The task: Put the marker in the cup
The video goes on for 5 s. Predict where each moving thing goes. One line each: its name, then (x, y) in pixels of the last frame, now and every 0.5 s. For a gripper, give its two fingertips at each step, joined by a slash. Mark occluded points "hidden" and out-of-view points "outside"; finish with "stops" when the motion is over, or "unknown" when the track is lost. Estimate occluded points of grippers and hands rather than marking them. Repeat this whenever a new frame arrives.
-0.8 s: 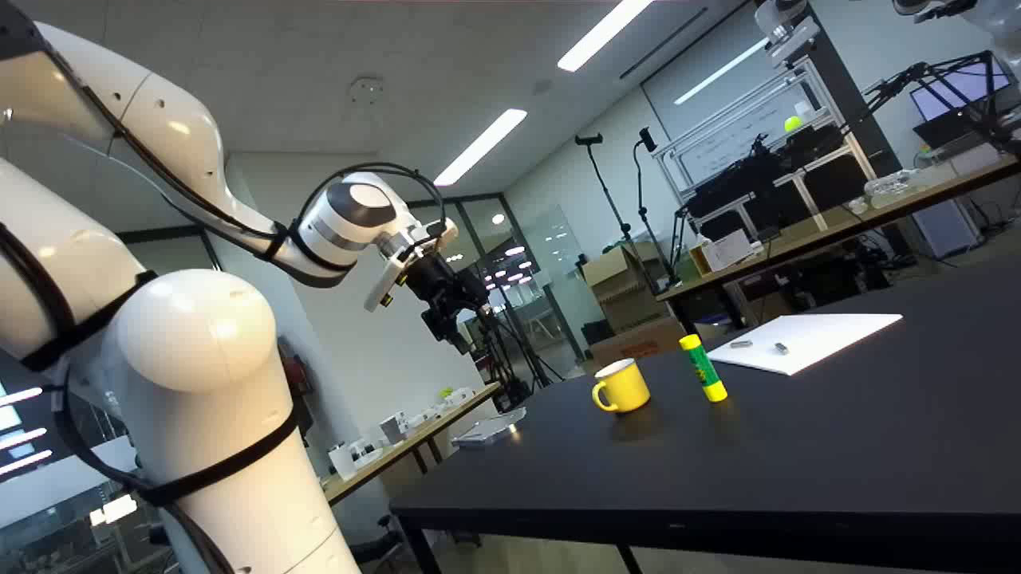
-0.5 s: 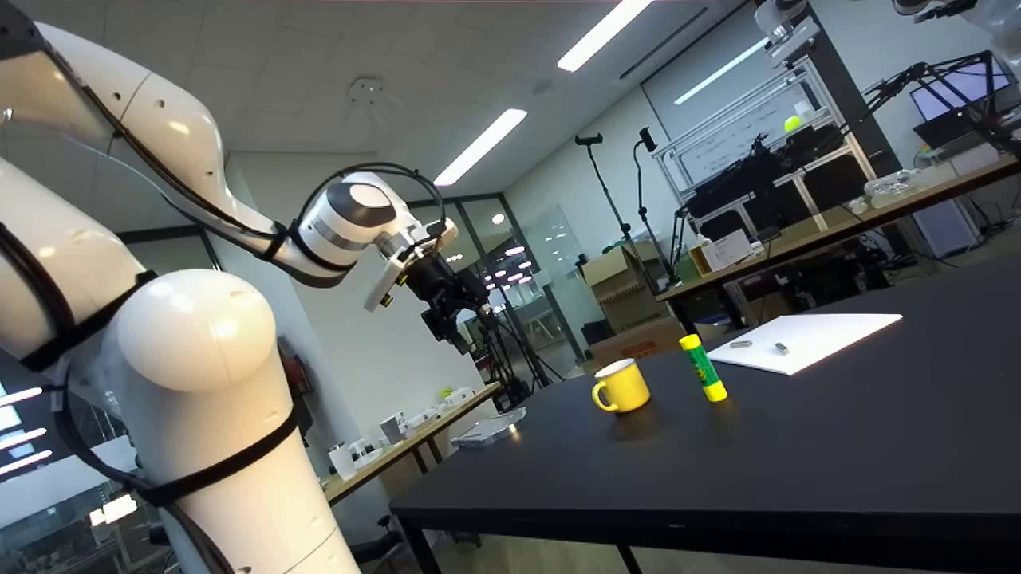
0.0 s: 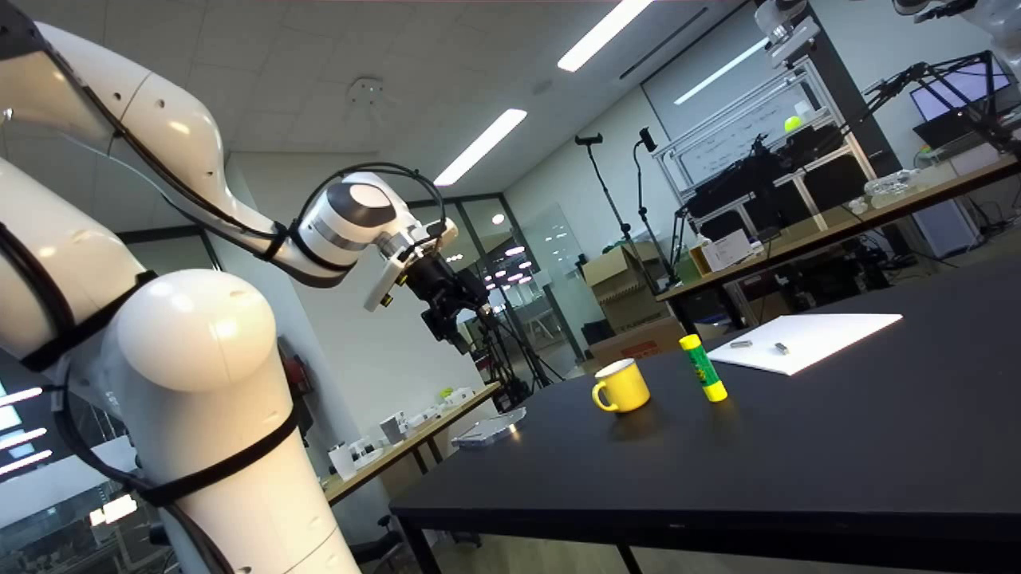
green and yellow marker: (704, 368) (704, 368) (704, 368) (704, 368) (704, 368) (704, 368) (704, 368) (704, 368) (700, 366) (693, 360) (665, 332)
gripper: (494, 327)/(468, 349) (527, 308)/(499, 331) (617, 284)/(585, 306) (682, 282)/(648, 299) (699, 312)/(665, 323) (690, 331)/(657, 340) (696, 331)/(663, 341) (704, 337)/(671, 346) (703, 348)/(680, 353) (698, 348)/(685, 351) (665, 316)/(654, 320)

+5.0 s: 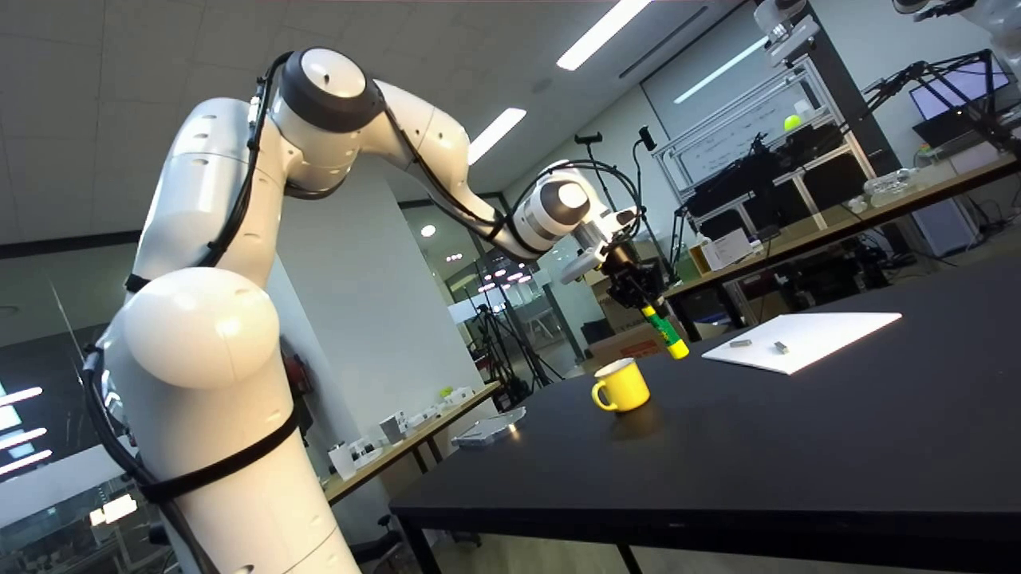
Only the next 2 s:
green and yellow marker: (665, 332) (623, 312) (592, 332) (602, 354) (611, 373)
gripper: (665, 316)/(654, 320) (622, 296)/(612, 301) (593, 318)/(583, 322) (600, 336)/(590, 340) (613, 357)/(600, 361)

